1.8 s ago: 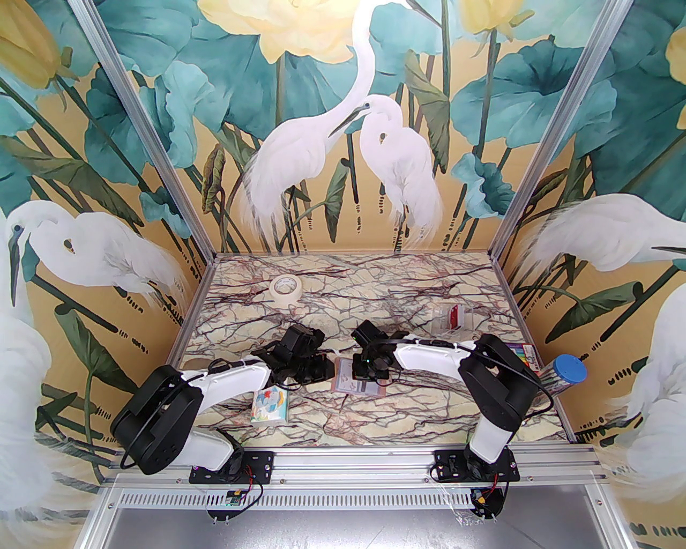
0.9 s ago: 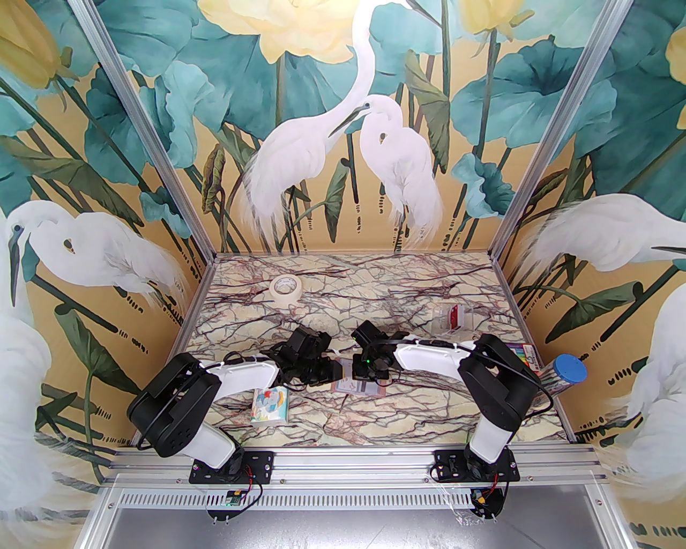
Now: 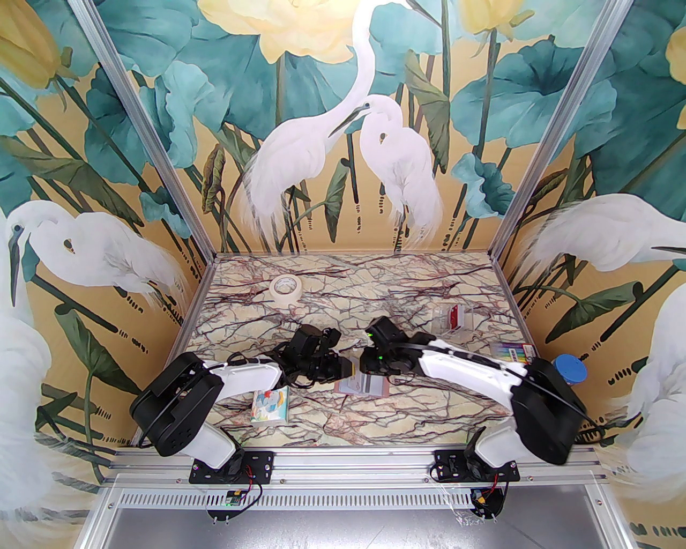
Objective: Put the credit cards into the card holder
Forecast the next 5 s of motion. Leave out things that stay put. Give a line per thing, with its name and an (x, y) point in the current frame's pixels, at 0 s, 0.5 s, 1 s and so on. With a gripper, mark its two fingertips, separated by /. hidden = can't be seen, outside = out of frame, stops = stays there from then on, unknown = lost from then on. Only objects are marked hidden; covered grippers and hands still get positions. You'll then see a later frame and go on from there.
left gripper: (353, 371)/(353, 369) (373, 372)/(373, 370) (378, 373)/(378, 371) (367, 369)/(367, 367) (345, 373)/(345, 371) (329, 383)/(329, 381) stops
right gripper: (362, 369)/(362, 367) (391, 365)/(391, 362) (399, 366)/(399, 363) (402, 367)/(402, 365) (409, 363)/(409, 361) (422, 340)/(421, 337) (445, 324)/(439, 321) (455, 316)/(447, 315) stops

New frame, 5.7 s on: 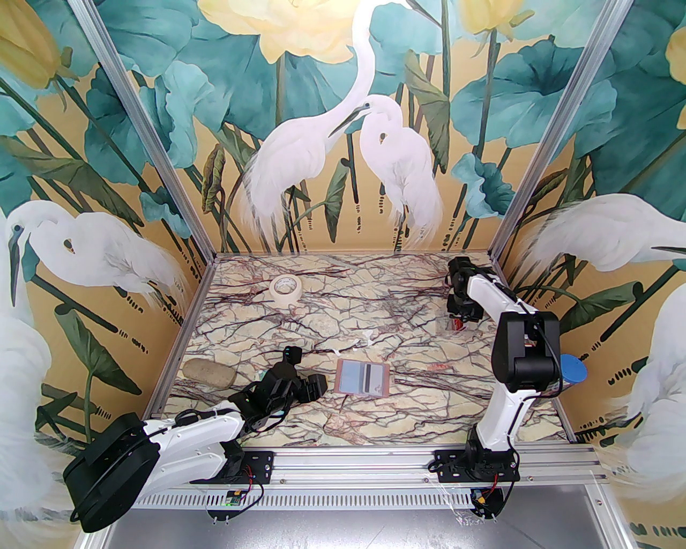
red credit card: (458, 318) (460, 318) (461, 320) (461, 319) (461, 317) (466, 316) (450, 307) (417, 330) (385, 357) (376, 362) (373, 364)
left gripper: (327, 386)/(327, 384) (327, 386)/(327, 384) (327, 385)/(327, 383) (327, 385)/(327, 383) (327, 385)/(327, 383) (327, 385)/(327, 383) (328, 385)/(328, 383) (335, 385)/(335, 381) (346, 381)/(347, 376) stops
right gripper: (460, 317)/(453, 316) (461, 317)/(458, 316) (462, 317)/(460, 317) (462, 317)/(460, 317) (462, 315)/(460, 315) (465, 312)/(463, 312) (453, 308)/(451, 307) (421, 332)/(420, 329) (391, 359)/(390, 357) (383, 365)/(382, 362) (378, 366)/(377, 364)

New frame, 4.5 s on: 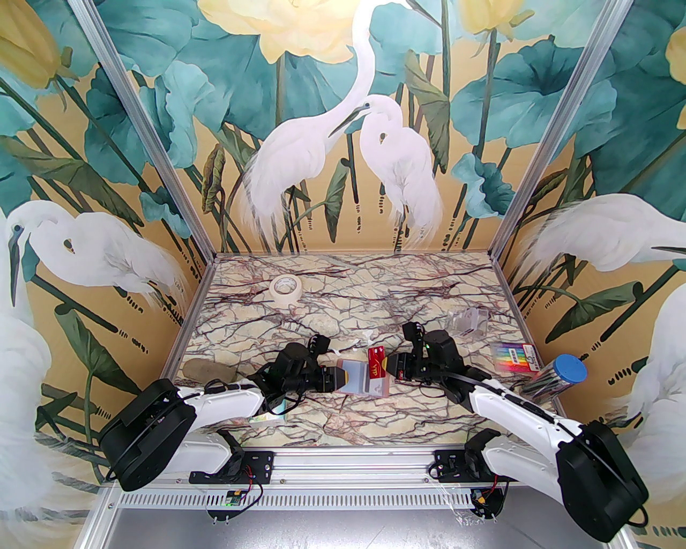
red credit card: (376, 362) (373, 364) (370, 366) (369, 368) (369, 370) (368, 371) stops
right gripper: (383, 365)/(382, 362) (378, 366)/(377, 364) (375, 368)/(374, 366) (374, 370)/(373, 368) (374, 371)/(373, 369) stops

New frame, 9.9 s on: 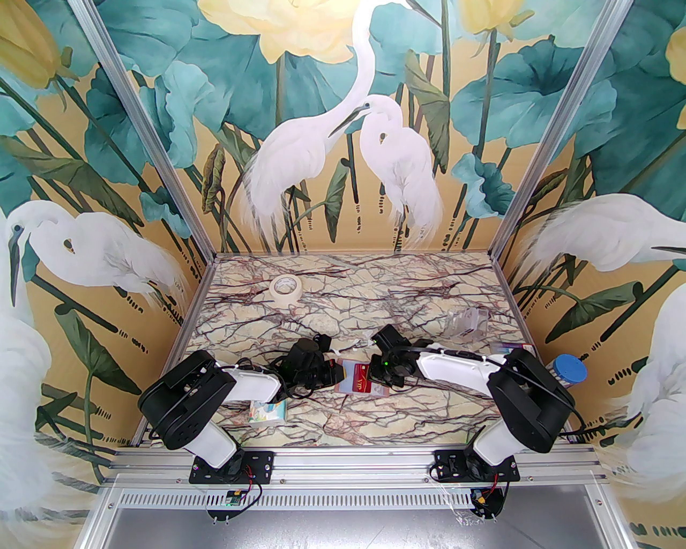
right gripper: (372, 377)/(371, 375) (370, 377)/(369, 375) (367, 377)/(366, 375) (365, 376)/(364, 374) (364, 375)/(363, 373) (363, 373)/(362, 370) (362, 372)/(361, 370) (361, 372)/(360, 370) stops

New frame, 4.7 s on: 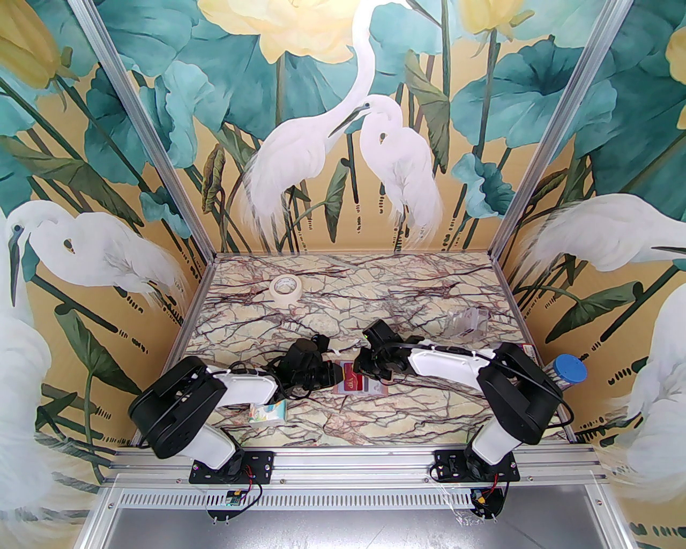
right gripper: (362, 373)/(355, 369) (362, 374)/(355, 369) (362, 374)/(355, 370) (362, 375)/(354, 371) (361, 375)/(354, 371) (360, 376)/(353, 372) (359, 376)/(352, 372) (359, 373)/(352, 369) (362, 370)/(356, 366) (378, 369)/(371, 365) (386, 372)/(380, 369)

